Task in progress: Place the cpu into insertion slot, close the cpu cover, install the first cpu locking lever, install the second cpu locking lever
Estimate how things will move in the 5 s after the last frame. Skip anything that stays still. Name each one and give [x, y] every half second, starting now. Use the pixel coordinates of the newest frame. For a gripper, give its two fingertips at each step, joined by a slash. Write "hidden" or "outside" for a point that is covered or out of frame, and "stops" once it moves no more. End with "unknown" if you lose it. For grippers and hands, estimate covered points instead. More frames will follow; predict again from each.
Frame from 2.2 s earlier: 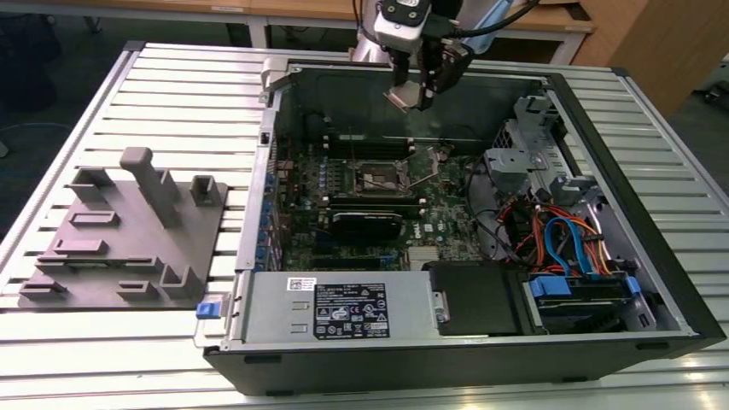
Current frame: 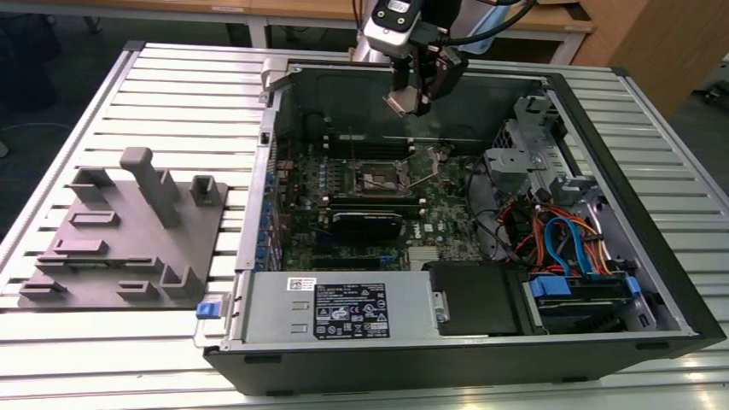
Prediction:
gripper: [418, 123]/[399, 103] [418, 123]/[399, 103] [418, 123]/[399, 103] [417, 124]/[400, 104] [417, 126]/[401, 105] [415, 130]/[401, 110] [414, 135]/[402, 114] stops

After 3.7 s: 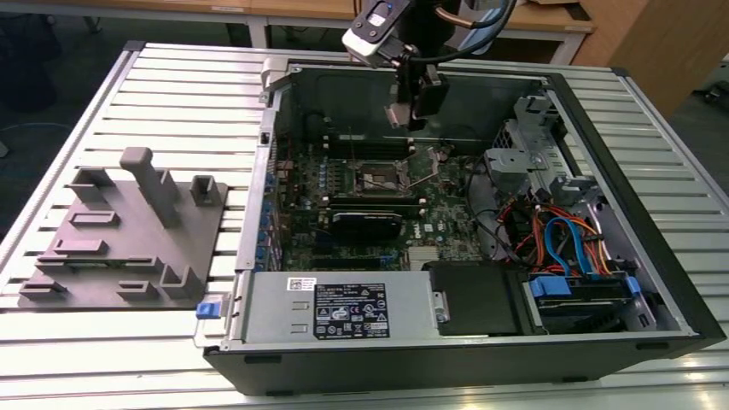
silver CPU: [403, 114] [403, 114] [403, 114] [403, 115] [402, 120] [401, 124] [400, 126] [400, 126] [400, 126] [399, 128] [398, 132]
gripper: [412, 138]/[403, 116] [412, 138]/[403, 116] [412, 138]/[403, 116] [412, 138]/[403, 117] [410, 143]/[403, 121] [408, 148]/[404, 126] [407, 151]/[403, 129] stops

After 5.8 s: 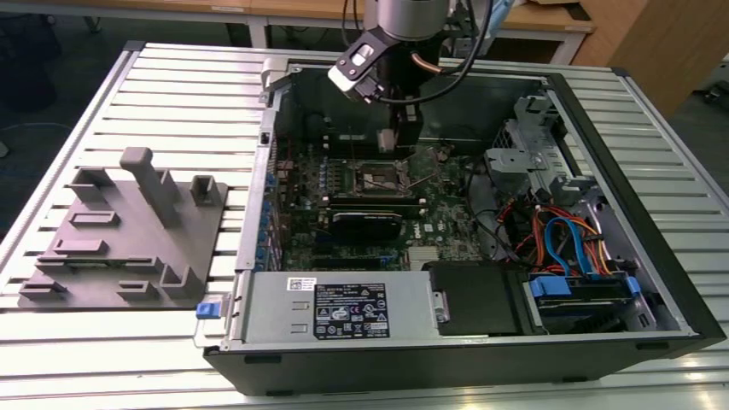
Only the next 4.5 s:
gripper: [399, 162]/[395, 140] [399, 163]/[395, 141] [399, 163]/[395, 141] [399, 163]/[395, 141] [398, 166]/[394, 145] [396, 170]/[392, 149] [393, 175]/[390, 154] stops

